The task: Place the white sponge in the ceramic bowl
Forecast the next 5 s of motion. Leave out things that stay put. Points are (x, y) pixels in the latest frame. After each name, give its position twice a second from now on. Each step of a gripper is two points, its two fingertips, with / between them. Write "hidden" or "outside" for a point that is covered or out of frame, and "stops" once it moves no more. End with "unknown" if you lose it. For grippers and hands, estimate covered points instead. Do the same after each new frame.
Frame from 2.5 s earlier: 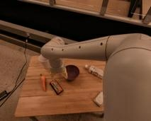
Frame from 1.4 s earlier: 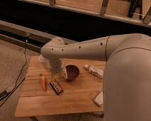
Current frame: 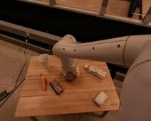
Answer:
robot's right gripper: (64, 76)/(79, 76) (73, 78)/(87, 80) (80, 83)/(94, 87) (83, 84)/(97, 90) (82, 84)/(96, 90) (82, 84)/(96, 90) (83, 84)/(96, 90) (90, 84)/(104, 91) (94, 85)/(108, 92) (96, 89)/(110, 95) (96, 92)/(110, 98)

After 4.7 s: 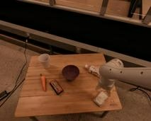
white sponge: (101, 99) (101, 99) (101, 99) (101, 99) (101, 99) (101, 100) (101, 99) (96, 93) (88, 85) (80, 79) (77, 75)
robot's right gripper: (96, 90)/(110, 97) (97, 92)/(111, 99) (97, 94)/(110, 102) (96, 95)/(109, 103) (96, 95)/(109, 103) (99, 98)/(105, 101) (101, 97)/(102, 98) (97, 90)/(98, 91) (86, 82)/(87, 82) (79, 78)/(80, 78) (76, 73)/(77, 73)

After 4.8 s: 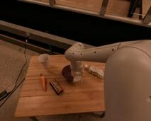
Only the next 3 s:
white sponge: (77, 77) (75, 72) (73, 72) (73, 72) (72, 73) (72, 73) (71, 74)
robot's right gripper: (77, 75)/(78, 75) (75, 71)/(76, 71) (72, 71)/(72, 71) (69, 72)/(75, 71) (65, 73)/(79, 70) stops

